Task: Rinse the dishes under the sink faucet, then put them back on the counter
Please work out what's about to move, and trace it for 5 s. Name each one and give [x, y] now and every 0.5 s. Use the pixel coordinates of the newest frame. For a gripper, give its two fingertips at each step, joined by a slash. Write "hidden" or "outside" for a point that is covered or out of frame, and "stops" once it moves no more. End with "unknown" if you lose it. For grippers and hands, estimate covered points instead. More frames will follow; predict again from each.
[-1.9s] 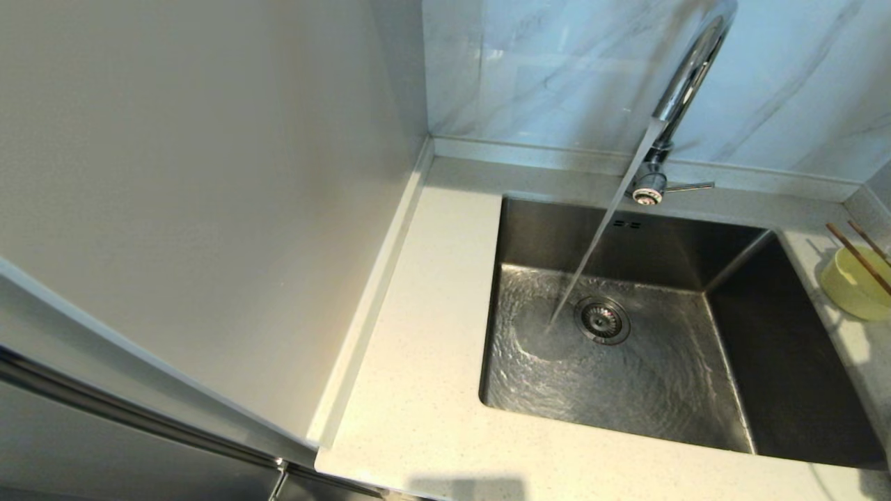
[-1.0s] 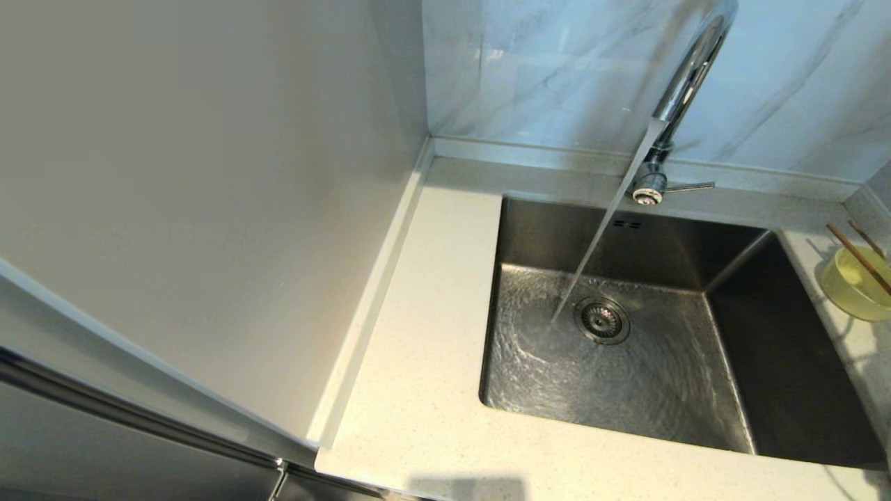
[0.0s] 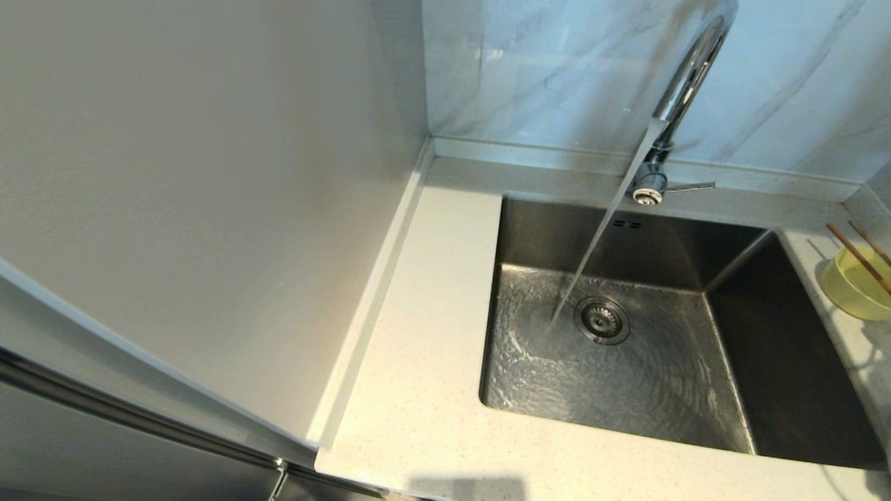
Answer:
pair of wooden chopsticks: [878, 271] [878, 271] [878, 271] [878, 271] [878, 271] [878, 271] [878, 271] [879, 270] [882, 265] [885, 260] [888, 214]

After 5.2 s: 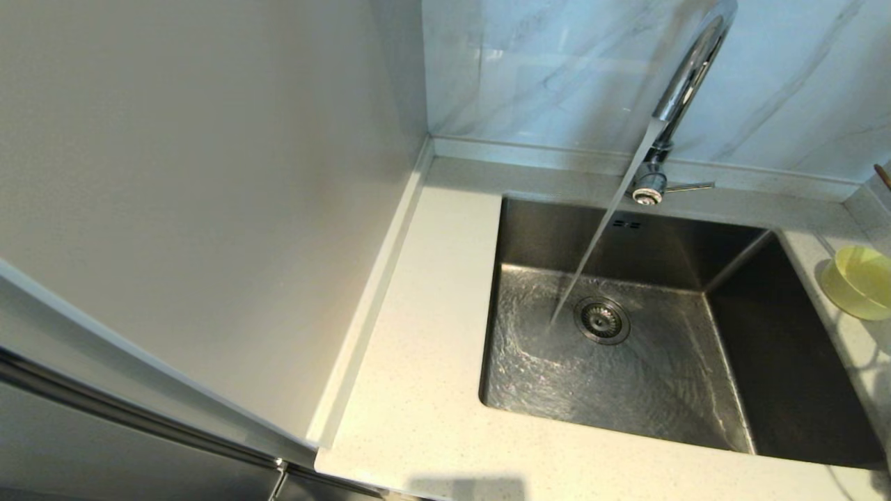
pair of wooden chopsticks: [888, 182] [849, 271] [840, 264] [804, 282] [769, 296] [738, 281] [721, 271] [704, 262] [692, 256] [702, 258] [752, 267]
robot's right gripper: outside [864, 337]/[869, 336] [854, 339]/[857, 338] [808, 347]/[811, 345] [784, 360]/[785, 357] [752, 338]/[753, 336] [725, 331]/[726, 329] [711, 319]/[713, 317] [706, 310]/[707, 309] [712, 311]/[714, 309] [765, 329]/[768, 327]

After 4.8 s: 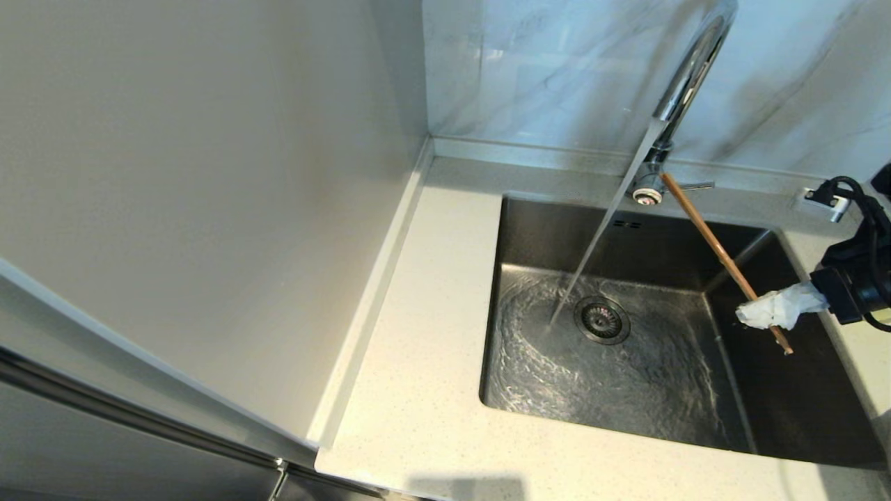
pair of wooden chopsticks: [729, 264] [787, 270] [816, 245] [882, 172] hidden hidden hidden hidden hidden hidden hidden
robot's right gripper: [740, 319]/[742, 317] [795, 320]/[799, 319] [817, 307]/[822, 306] [887, 292]/outside outside outside outside outside outside outside outside

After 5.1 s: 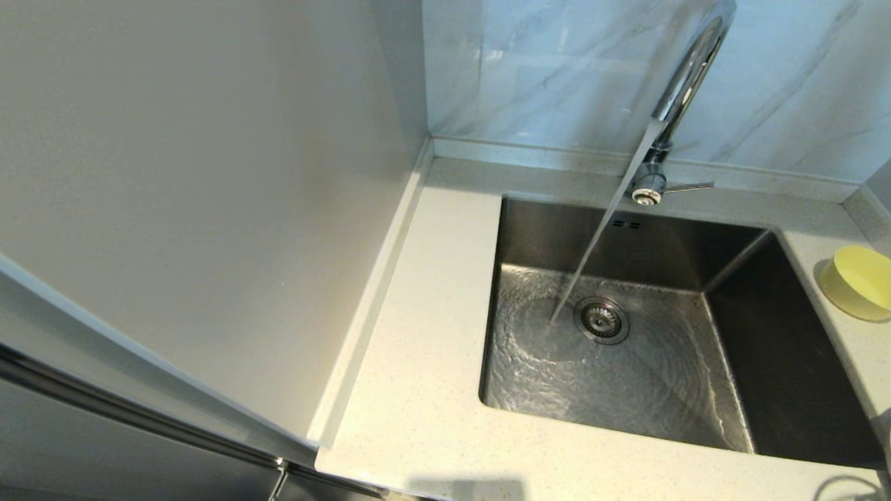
yellow bowl: [862, 284] [862, 284] [862, 284] [862, 284] [862, 284] [862, 284] [862, 284] [862, 284] [864, 285] [840, 306] [779, 316]
robot's right gripper: outside outside outside outside [858, 311]/outside [823, 287]/outside [806, 272]/[880, 281] [801, 280]/[875, 289] [815, 293]/[856, 298] [808, 306]/[810, 306] [742, 302]/[744, 302]

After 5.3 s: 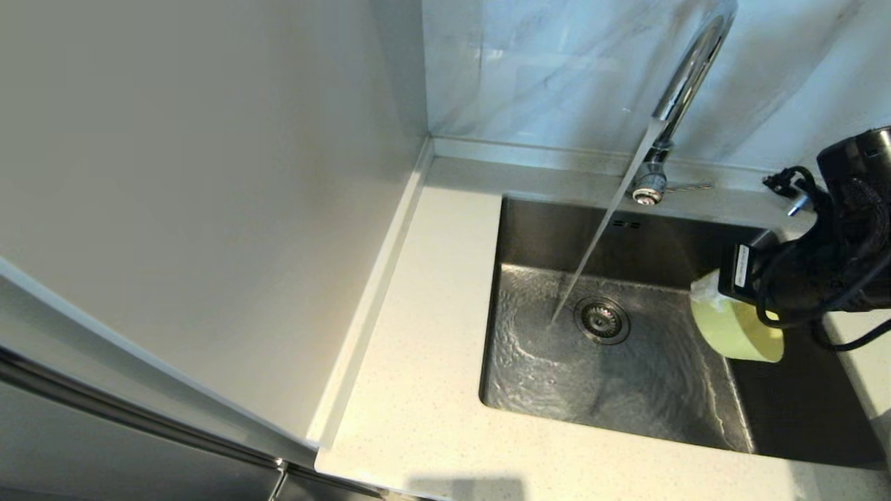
yellow bowl: [737, 317] [666, 264] [651, 241] [636, 224] [620, 230] [607, 230] [601, 233] [610, 236] [653, 234] [721, 203] [760, 189]
robot's right gripper: [699, 296]/[701, 296] [644, 241]/[645, 242] [630, 204]/[631, 205] [617, 202]/[618, 203] [604, 210]/[605, 211] [578, 218]/[580, 218] [572, 217]/[574, 217] [573, 221]/[575, 221] [632, 224]/[633, 225] [718, 176]/[718, 178] [797, 102]/[795, 105]

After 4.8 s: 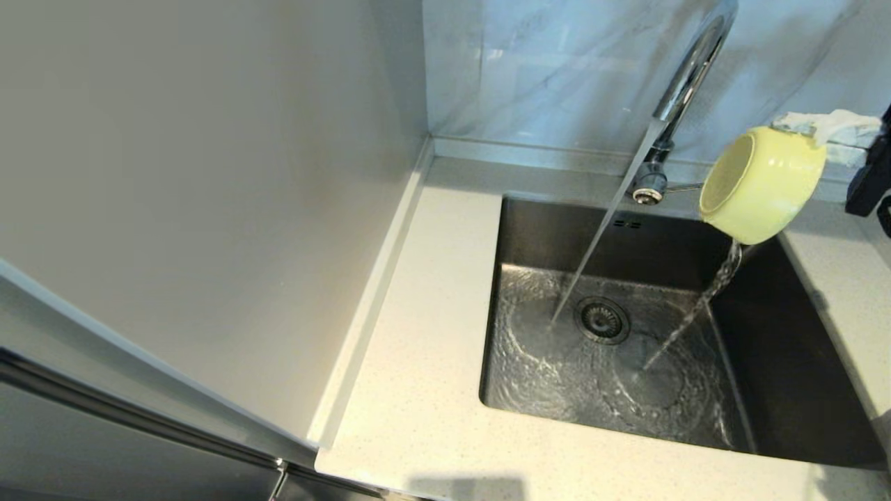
yellow bowl: [762, 185] [767, 182] [798, 158] [805, 207] [861, 235] [888, 258] [885, 271] [880, 283] [876, 290] stops
robot's right gripper: [768, 132]/[767, 135] [759, 173]/[758, 175] [861, 44]/[859, 47] [804, 163]/[803, 165] [846, 154]/[847, 156] [888, 240]/[890, 240] [861, 258]/[863, 258] [852, 281]/[854, 281] [847, 288]/[849, 288] [843, 267]/[889, 271] [863, 209]/outside

